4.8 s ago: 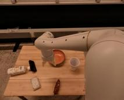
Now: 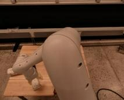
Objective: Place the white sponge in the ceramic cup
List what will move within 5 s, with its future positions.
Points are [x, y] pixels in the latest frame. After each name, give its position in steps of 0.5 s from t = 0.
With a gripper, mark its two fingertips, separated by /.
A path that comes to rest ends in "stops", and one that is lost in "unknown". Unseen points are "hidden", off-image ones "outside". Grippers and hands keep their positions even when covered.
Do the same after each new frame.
robot's right gripper: [31, 85]/[42, 79] [31, 85]/[42, 79] [31, 85]/[42, 79] [29, 86]/[40, 80] [27, 89]/[39, 82] [28, 89]/[39, 82] [29, 89]/[40, 82] [30, 88]/[40, 82] [33, 87]/[39, 83] [34, 86]/[39, 83] [36, 84]/[38, 83]

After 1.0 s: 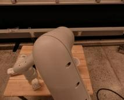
white sponge: [36, 83] [36, 83] [36, 83] [36, 83] [36, 83] [36, 83] [36, 83] [36, 83] [37, 83] [37, 80] [38, 77]
robot's right gripper: [31, 85]/[42, 79] [29, 86]/[40, 80] [27, 89]/[39, 82] [28, 89]/[39, 82] [29, 89]/[40, 82] [30, 88]/[40, 82] [33, 87]/[39, 83] [34, 86]/[39, 83] [36, 84]/[38, 83] [35, 82]/[38, 81] [34, 79]/[36, 78]

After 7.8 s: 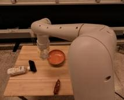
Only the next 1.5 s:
white sponge: [44, 54] [47, 52] [53, 51] [58, 50]
robot's right gripper: [43, 56]/[45, 55] [44, 55]/[48, 53] [51, 52]/[52, 52] [57, 52]/[58, 51]

